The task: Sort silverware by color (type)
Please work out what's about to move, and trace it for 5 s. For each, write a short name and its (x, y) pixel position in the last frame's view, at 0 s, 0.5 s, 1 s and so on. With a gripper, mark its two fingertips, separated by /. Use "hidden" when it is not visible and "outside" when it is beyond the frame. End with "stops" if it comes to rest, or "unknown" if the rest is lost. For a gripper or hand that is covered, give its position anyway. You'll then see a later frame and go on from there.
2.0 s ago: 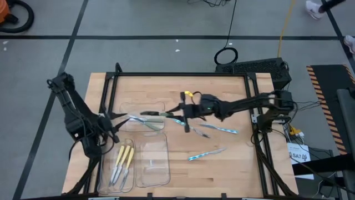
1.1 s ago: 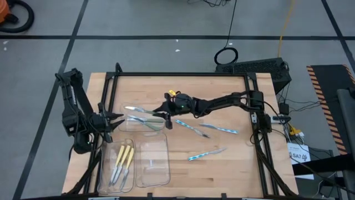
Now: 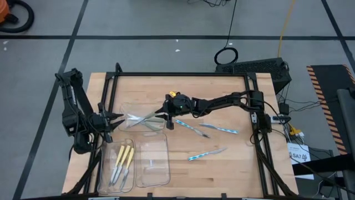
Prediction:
blue patterned knife: (207, 154) (207, 154) (207, 154) (207, 154) (207, 154) (208, 153) (210, 150) (210, 152) (210, 156) (209, 160) (209, 161)
robot's left gripper: (124, 116)/(125, 121) (125, 117)/(126, 121) (134, 123)/(136, 128) (149, 132)/(150, 137) (157, 136)/(158, 141) (171, 143)/(172, 149) (175, 142)/(176, 147) (178, 141)/(179, 146) (185, 145)/(186, 151) (201, 151)/(203, 164) (211, 152)/(214, 165)
robot's right gripper: (154, 115)/(154, 112) (165, 121)/(165, 118) (196, 139)/(195, 136) (199, 157)/(198, 153) (198, 159)/(196, 152) (200, 157)/(199, 153) (201, 154)/(200, 153) (205, 161)/(205, 160) (207, 168)/(207, 166) stops

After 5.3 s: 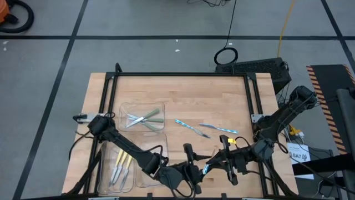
blue patterned knife: (210, 161) (210, 161) (190, 164) (161, 156) (150, 157) (150, 158) (152, 159) stops
robot's left gripper: (212, 156)/(214, 166) (213, 161)/(214, 163) (198, 162)/(198, 163) (168, 153)/(169, 155) (158, 154)/(159, 156) (160, 155)/(161, 156) (155, 156)/(156, 157) (157, 158)/(158, 159) (159, 153)/(161, 154) (161, 150)/(163, 154) (166, 150)/(168, 154)
robot's right gripper: (207, 166)/(207, 164) (207, 166)/(207, 164) (205, 156)/(205, 149) (211, 149)/(211, 143) (212, 151)/(211, 144) (213, 151)/(213, 144) (213, 150)/(213, 143) (213, 150)/(213, 143) (213, 150)/(212, 143) (213, 149)/(212, 142) (210, 143)/(210, 137)

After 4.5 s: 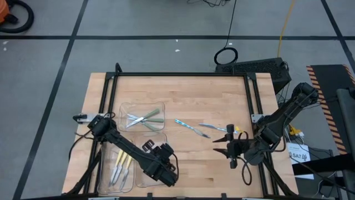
blue patterned knife: (192, 128) (192, 128) (192, 128) (192, 128) (192, 128) (192, 128) (192, 128) (192, 128) (194, 128) (197, 130) (203, 141)
robot's left gripper: (161, 150)/(163, 154) (166, 150)/(168, 154) (166, 144)/(168, 147) (159, 144)/(162, 147) (164, 150)/(166, 153) (176, 147)/(178, 151) (177, 146)/(179, 150) (177, 148)/(179, 152) (178, 147)/(180, 152) (178, 146)/(181, 150) (175, 155)/(177, 160)
robot's right gripper: (213, 149)/(212, 142) (210, 143)/(210, 137) (210, 143)/(210, 137) (210, 143)/(210, 137) (211, 142)/(211, 136) (202, 133)/(203, 128) (194, 127)/(195, 122) (189, 128)/(190, 123) (189, 127)/(189, 126) (192, 128)/(192, 128) (201, 139)/(201, 139)

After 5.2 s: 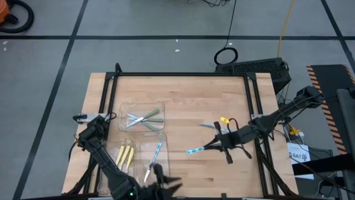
blue patterned knife: (205, 148) (212, 149) (218, 151) (219, 152) (216, 152) (215, 152) (214, 152) (211, 151) (192, 150) (165, 151) (154, 155)
robot's left gripper: (181, 175)/(182, 180) (200, 167)/(200, 172) (208, 153)/(209, 159) (209, 154)/(210, 159) (209, 156)/(210, 162) (208, 155)/(210, 162) (209, 154)/(210, 161) (209, 156)/(209, 158) (192, 151)/(193, 154) (170, 147)/(171, 149) (155, 150)/(156, 152)
robot's right gripper: (203, 147)/(203, 146) (212, 159)/(212, 158) (220, 155)/(219, 154) (215, 153)/(215, 153) (215, 153)/(214, 152) (213, 152)/(213, 151) (213, 152)/(213, 151) (213, 152)/(213, 151) (218, 149)/(216, 143) (219, 143)/(218, 137) (218, 140)/(217, 134)

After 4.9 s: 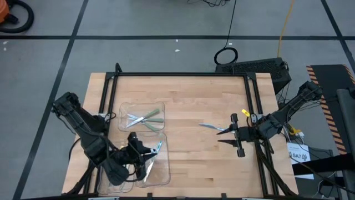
blue patterned knife: (154, 154) (153, 157) (153, 160) (153, 165) (154, 168) stops
blue patterned knife: (219, 128) (219, 128) (219, 128) (219, 128) (219, 128) (219, 129) (219, 130) (219, 131) (219, 132) (217, 134) (213, 136)
robot's left gripper: (158, 151)/(158, 154) (158, 148)/(159, 150) (161, 146)/(164, 149) (162, 142)/(166, 146) (166, 143)/(169, 148) (171, 141)/(174, 146) stops
robot's right gripper: (218, 140)/(217, 134) (218, 140)/(217, 134) (217, 140)/(217, 135) (217, 139)/(216, 134) (220, 125)/(221, 120) (226, 123)/(229, 118) (228, 130)/(230, 124) (223, 132)/(226, 127) (220, 138)/(223, 132) (223, 135)/(224, 134) (216, 136)/(216, 136)

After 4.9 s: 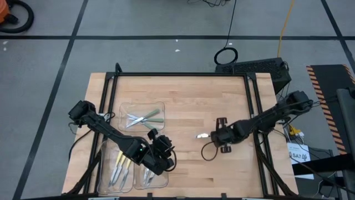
blue patterned knife: (215, 134) (206, 142) (202, 140) (198, 148) (190, 158) (189, 159) (189, 159) (188, 160) (188, 162) (184, 159) (175, 158)
robot's left gripper: (172, 141)/(175, 147) (173, 141)/(176, 146) (179, 142)/(181, 147) (185, 141)/(187, 147) (186, 136)/(189, 141) (186, 139)/(191, 146) (190, 139)/(195, 146) (190, 140)/(195, 146) (194, 142)/(199, 148) (197, 145)/(198, 146) (192, 145)/(193, 146)
robot's right gripper: (217, 134)/(217, 133) (211, 139)/(211, 138) (206, 134)/(206, 133) (201, 140)/(200, 140) (190, 151)/(190, 151) (188, 153)/(188, 153) (188, 153)/(188, 153) (188, 153)/(188, 154) (188, 155)/(188, 155) (188, 155)/(188, 155) (189, 157)/(188, 157)

